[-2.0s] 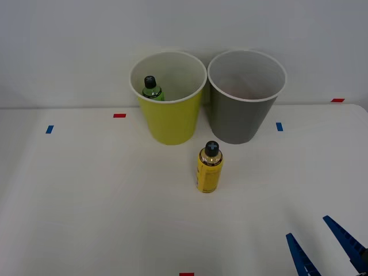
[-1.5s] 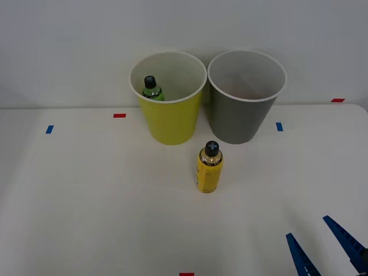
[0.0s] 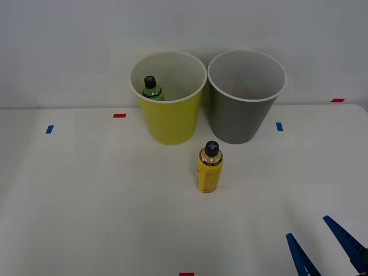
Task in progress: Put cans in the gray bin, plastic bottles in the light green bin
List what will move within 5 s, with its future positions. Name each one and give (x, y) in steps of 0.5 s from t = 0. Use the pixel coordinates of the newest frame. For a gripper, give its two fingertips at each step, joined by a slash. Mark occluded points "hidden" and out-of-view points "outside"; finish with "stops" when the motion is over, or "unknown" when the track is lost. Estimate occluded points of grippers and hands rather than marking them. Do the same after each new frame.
robot's right gripper: (292, 238)/(326, 222) (292, 238)/(326, 222) (292, 238)/(326, 222) (292, 238)/(326, 222) (292, 238)/(324, 224) (287, 226)/(320, 215) (263, 216)/(293, 203) (231, 213)/(265, 195) (212, 191)/(247, 174) (198, 180)/(232, 165) (195, 174)/(229, 161)

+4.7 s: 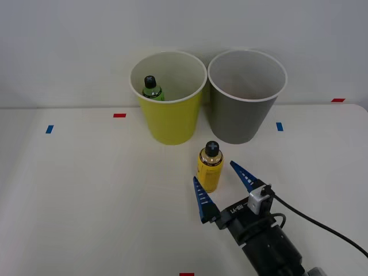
yellow-labeled plastic bottle: (210, 168) (210, 168) (210, 168) (210, 168) (210, 168) (210, 168) (211, 168) (214, 168) (219, 157) (228, 130) (237, 102)
robot's right gripper: (197, 180)/(231, 165) (194, 175)/(227, 162) (192, 169)/(223, 156) (187, 166)/(218, 148) (188, 168)/(218, 148) (188, 167)/(219, 148) (193, 164)/(213, 151) (201, 160)/(208, 156) (209, 162)/(215, 159) (230, 147)/(236, 143) (230, 95)/(238, 92)

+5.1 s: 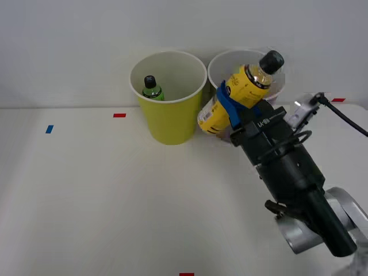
yellow-labeled plastic bottle: (239, 94) (206, 60) (191, 44) (184, 36) (176, 28) (176, 55) (177, 88) (178, 105) (180, 104) stops
robot's right gripper: (223, 76)/(230, 74) (193, 30)/(202, 31) (166, 25)/(175, 25) (164, 19)/(172, 18) (165, 17)/(174, 15) (156, 22)/(182, 20) (148, 23)/(187, 19) (147, 22)/(186, 18) (152, 17)/(192, 11) (180, 40)/(216, 34) (229, 103)/(263, 93)

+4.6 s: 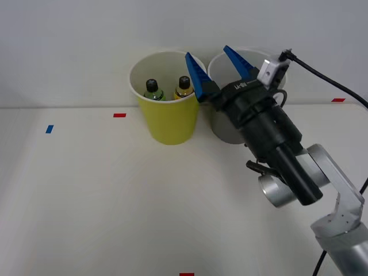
robot's right gripper: (189, 55)/(224, 49) (238, 112)/(273, 102) (268, 160)/(305, 150) (278, 191)/(317, 185) (287, 210)/(323, 208) (289, 228)/(315, 226) (282, 240)/(309, 232) (282, 245)/(310, 234) (290, 247)/(324, 238) (288, 246)/(324, 233) (288, 244)/(325, 231)

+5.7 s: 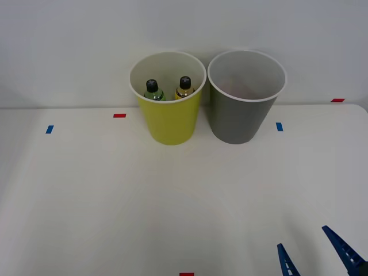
robot's right gripper: (283, 248)/(324, 232) (290, 247)/(334, 231) (297, 245)/(343, 231) stops

